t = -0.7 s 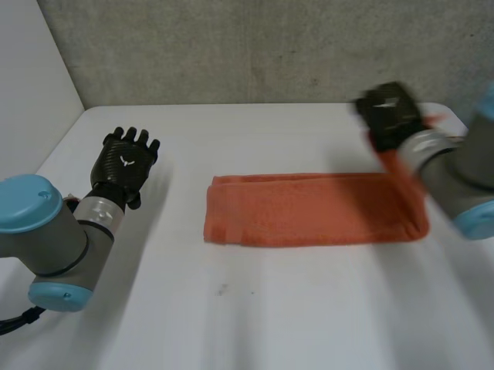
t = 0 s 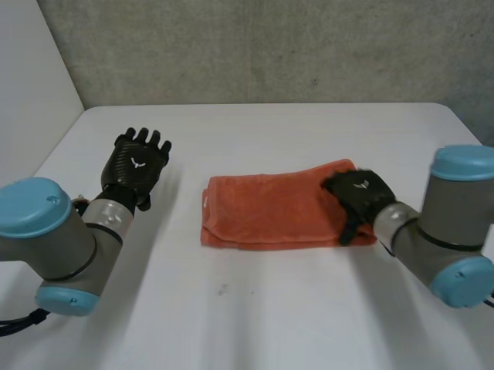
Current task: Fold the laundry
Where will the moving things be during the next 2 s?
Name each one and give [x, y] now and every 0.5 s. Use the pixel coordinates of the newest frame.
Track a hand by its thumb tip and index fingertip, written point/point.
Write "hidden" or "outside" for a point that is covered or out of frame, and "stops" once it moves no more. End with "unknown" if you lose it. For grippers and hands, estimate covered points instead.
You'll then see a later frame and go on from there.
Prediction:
orange towel: [286, 210] [277, 213] [264, 206] [265, 210] [264, 211]
left robot hand: [144, 207]/[168, 144] [151, 209]/[174, 145] [183, 196]/[204, 127] [237, 205]/[249, 136] [242, 239]/[246, 180]
right robot hand: [343, 242]/[324, 185] [324, 215]/[303, 146] [244, 222]/[228, 190] [295, 208]/[280, 147] [296, 230]/[282, 174]

